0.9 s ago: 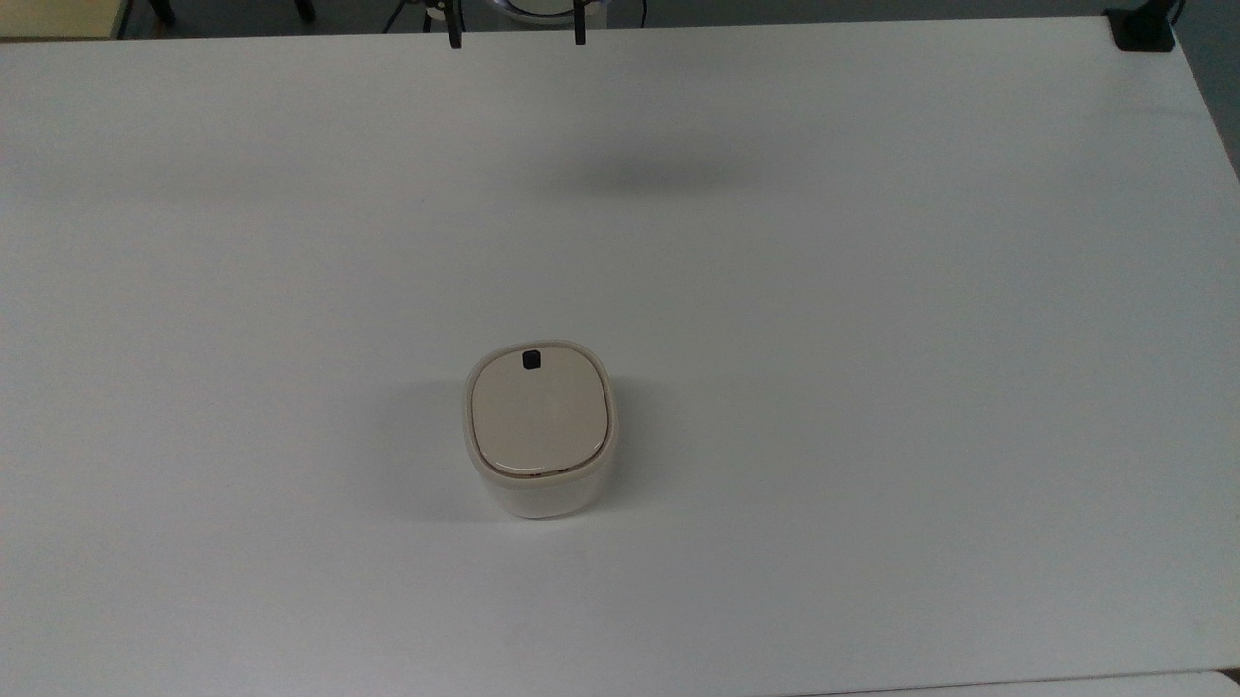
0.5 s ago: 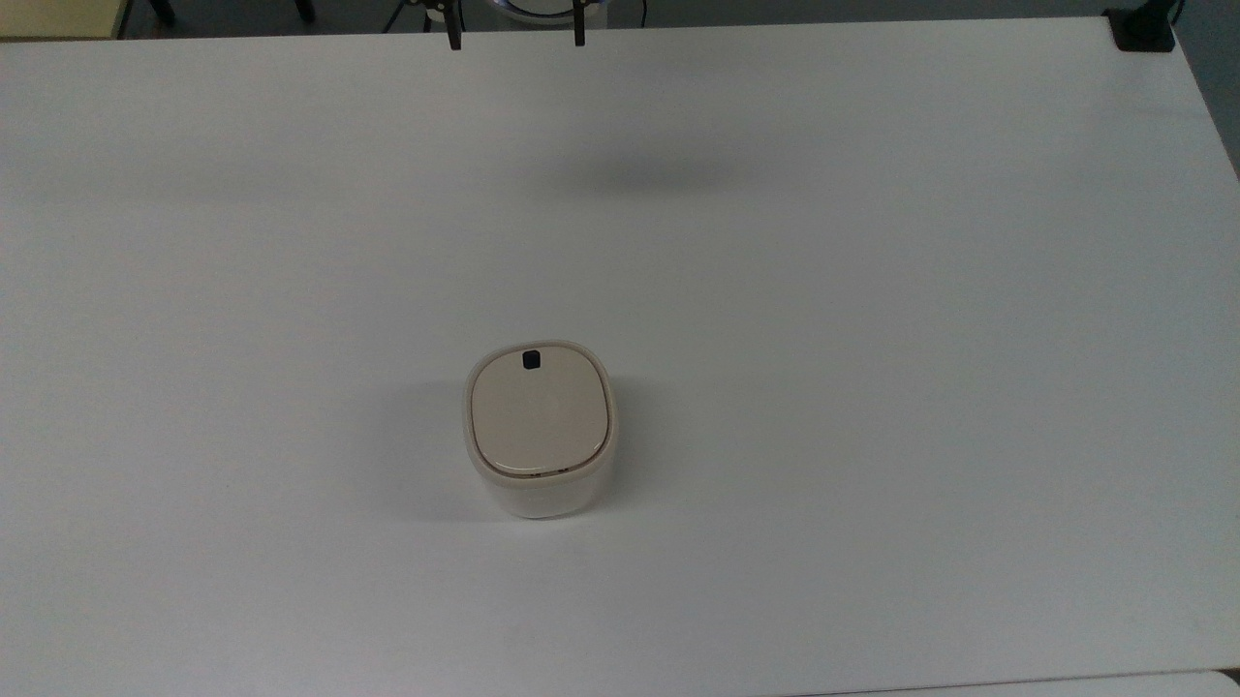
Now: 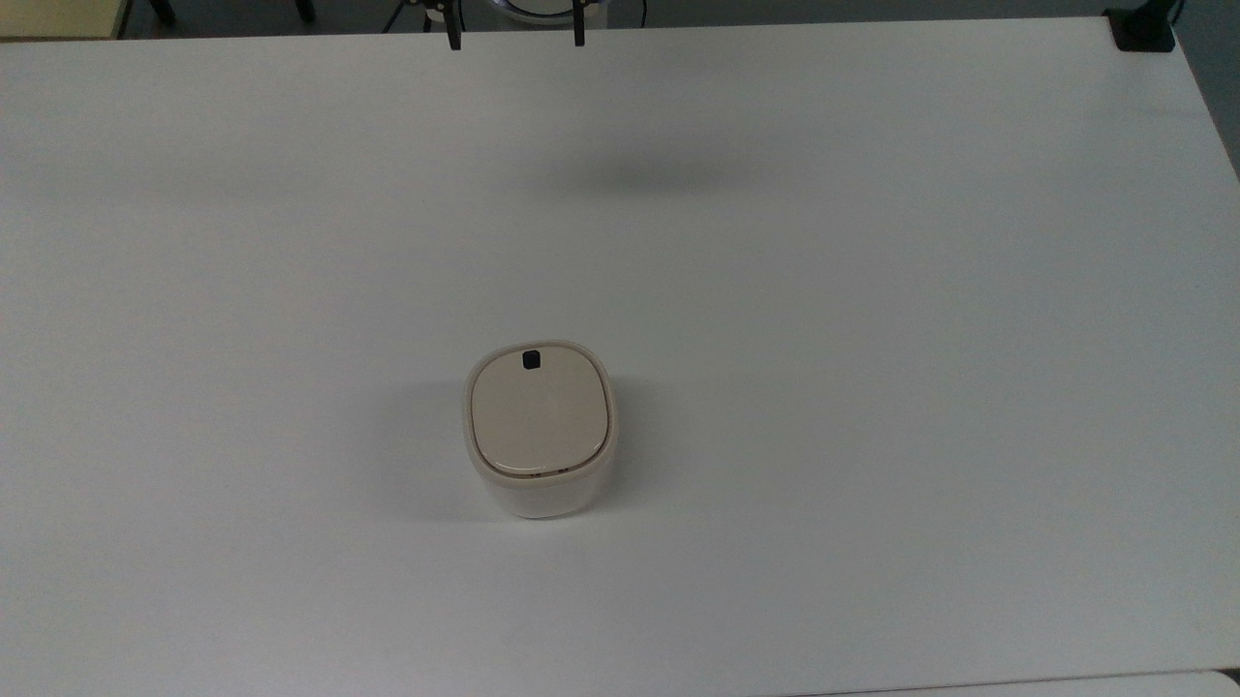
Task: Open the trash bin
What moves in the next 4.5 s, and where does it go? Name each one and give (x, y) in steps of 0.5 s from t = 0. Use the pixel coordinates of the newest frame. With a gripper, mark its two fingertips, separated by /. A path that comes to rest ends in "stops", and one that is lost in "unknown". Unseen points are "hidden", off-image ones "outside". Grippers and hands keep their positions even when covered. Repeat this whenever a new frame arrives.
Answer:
gripper: (465, 51)/(574, 47) (464, 51)/(573, 47) (436, 64)/(541, 48) (443, 188)/(502, 191) (490, 309)/(491, 309) (509, 371)/(510, 372) (529, 377)/(530, 377) (479, 310)/(487, 313) (436, 114)/(516, 137) (423, 49)/(529, 67)

